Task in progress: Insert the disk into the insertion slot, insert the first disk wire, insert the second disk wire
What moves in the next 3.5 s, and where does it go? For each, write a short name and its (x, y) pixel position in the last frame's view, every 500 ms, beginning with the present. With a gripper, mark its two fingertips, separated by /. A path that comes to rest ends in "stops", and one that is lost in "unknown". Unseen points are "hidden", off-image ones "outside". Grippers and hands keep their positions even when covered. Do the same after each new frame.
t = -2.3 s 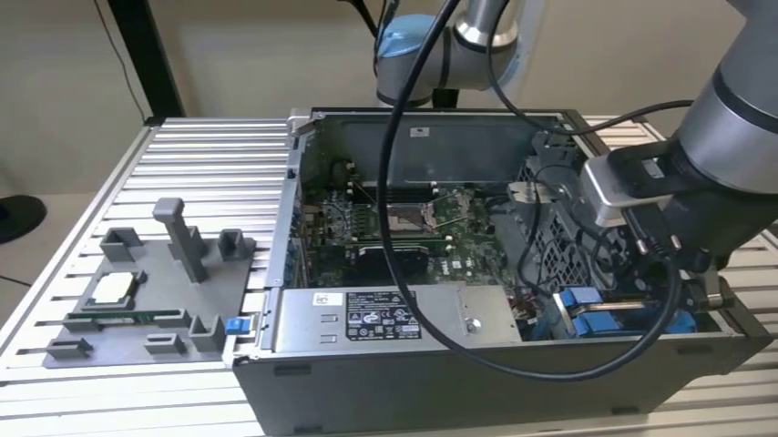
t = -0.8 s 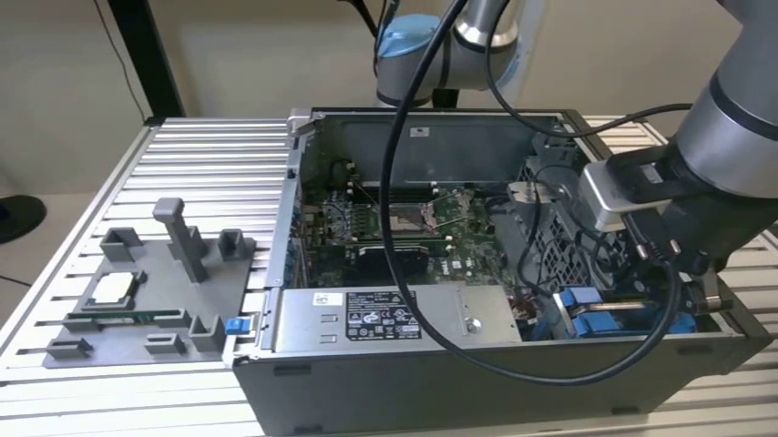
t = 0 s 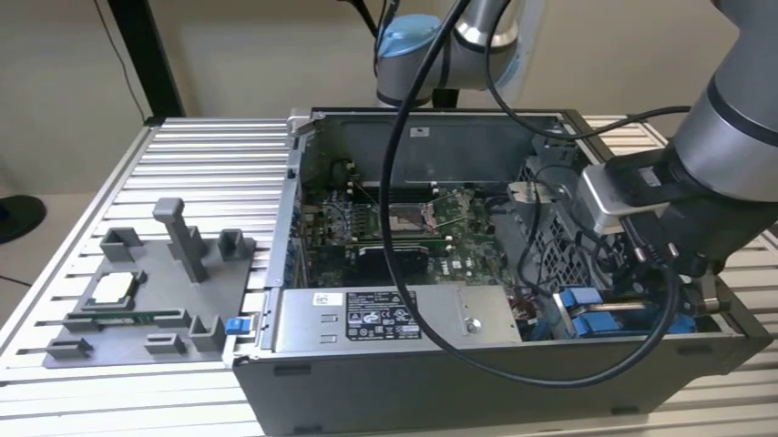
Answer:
gripper: (626, 282)/(626, 282) (624, 284)/(624, 284) (622, 287)/(622, 287) (613, 238)/(654, 317) (620, 227)/(663, 306) (626, 216)/(672, 297) (633, 206)/(681, 287) (633, 205)/(681, 286)

